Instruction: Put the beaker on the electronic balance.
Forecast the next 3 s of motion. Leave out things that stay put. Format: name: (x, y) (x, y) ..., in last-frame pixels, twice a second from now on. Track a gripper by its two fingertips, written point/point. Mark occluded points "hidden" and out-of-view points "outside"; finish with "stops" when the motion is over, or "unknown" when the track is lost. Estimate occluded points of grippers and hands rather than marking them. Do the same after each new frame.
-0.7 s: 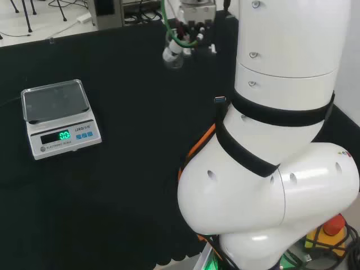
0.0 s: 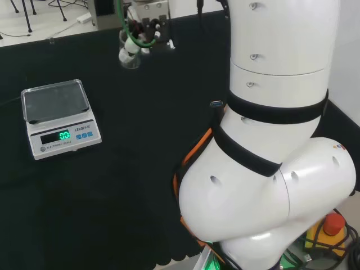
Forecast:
clear glass beaker: (129, 49) (99, 54) (73, 61) (61, 73) (60, 84) (56, 88) (53, 88)
robot gripper: (130, 55)/(124, 57) (100, 58)/(94, 61) (75, 66)/(69, 69) (64, 78)/(57, 80) (62, 87)/(57, 88) (59, 91)/(55, 87) (58, 91)/(54, 82)

